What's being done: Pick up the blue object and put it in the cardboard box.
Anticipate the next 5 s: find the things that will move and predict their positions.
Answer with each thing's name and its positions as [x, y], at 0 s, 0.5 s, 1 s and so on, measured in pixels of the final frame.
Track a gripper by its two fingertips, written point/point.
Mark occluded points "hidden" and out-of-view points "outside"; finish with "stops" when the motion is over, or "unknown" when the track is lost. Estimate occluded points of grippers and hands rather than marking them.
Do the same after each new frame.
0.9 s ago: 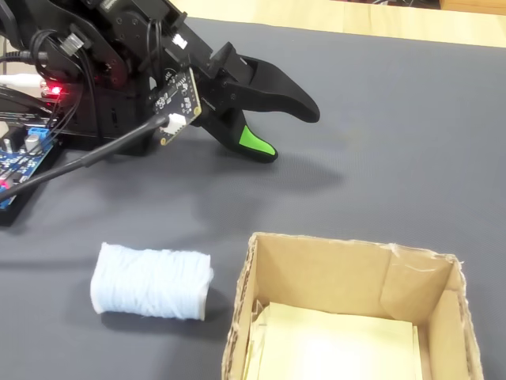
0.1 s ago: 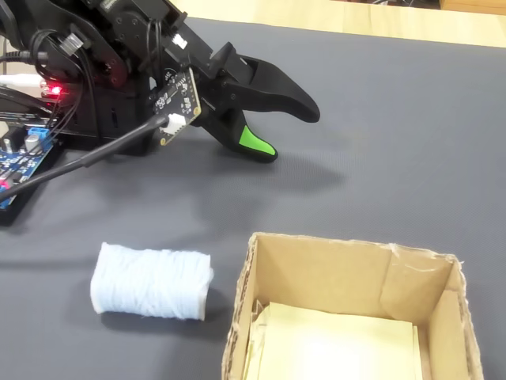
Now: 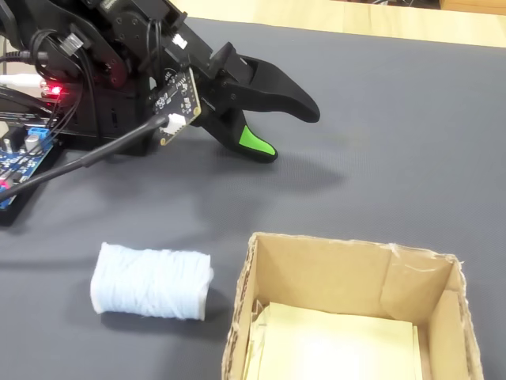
light blue yarn spool: [151, 283] [151, 283] [151, 283] [151, 283] [151, 283] [151, 283] [151, 283] [150, 283] [150, 284] [149, 287] [146, 296]
black robot gripper: [274, 157]/[316, 118] [274, 157]/[316, 118] [274, 157]/[316, 118] [274, 157]/[316, 119] [281, 159]/[321, 120] [296, 161]/[322, 120] [277, 170]/[297, 137] [237, 200]/[251, 196] [195, 231]/[204, 259] [158, 261]/[163, 317] [158, 273]/[166, 324]

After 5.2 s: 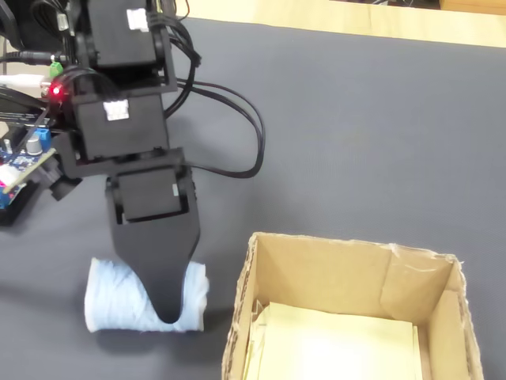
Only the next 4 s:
light blue yarn spool: [146, 296] [153, 272] [231, 219] [304, 283] [362, 333] stops
black robot gripper: [160, 275]/[170, 320] [168, 253]/[183, 282] [229, 220]/[270, 211] [295, 214]/[336, 189] [353, 191]/[397, 148] [349, 135]/[395, 84] [300, 144]/[344, 102] [272, 165]/[315, 125] [272, 165]/[315, 124]

